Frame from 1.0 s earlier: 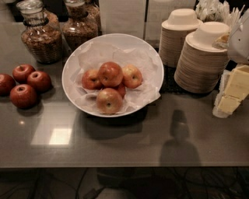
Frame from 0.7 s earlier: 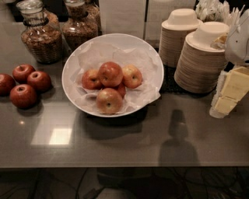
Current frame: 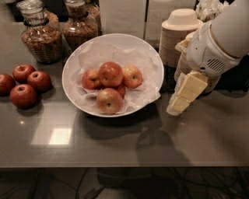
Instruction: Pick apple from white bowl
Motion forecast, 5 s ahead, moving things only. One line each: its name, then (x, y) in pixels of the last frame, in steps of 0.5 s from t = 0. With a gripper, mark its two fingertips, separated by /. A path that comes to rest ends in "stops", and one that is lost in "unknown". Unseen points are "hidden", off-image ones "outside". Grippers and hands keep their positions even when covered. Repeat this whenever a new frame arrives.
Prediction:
red apple: (110, 74) (110, 74) (110, 74) (110, 74) (110, 74) (110, 74) (110, 74) (111, 73) (111, 69) stops
robot gripper with yellow fingers: (171, 112)/(176, 47) (167, 111)/(174, 47) (155, 106)/(166, 47) (143, 101)/(155, 45) (126, 100)/(138, 47) (117, 100)/(124, 47) (111, 97)/(116, 51) (109, 91)/(112, 54) (105, 81)/(109, 58) (106, 81)/(110, 58) (106, 82)/(111, 59)

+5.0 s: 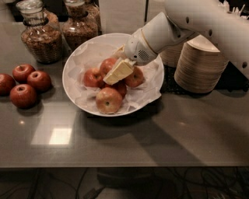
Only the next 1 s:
red apple: (112, 70) (116, 67) (126, 59)
robot gripper with yellow fingers: (106, 82)/(111, 59) (110, 80)/(115, 56) (122, 73)/(125, 48)

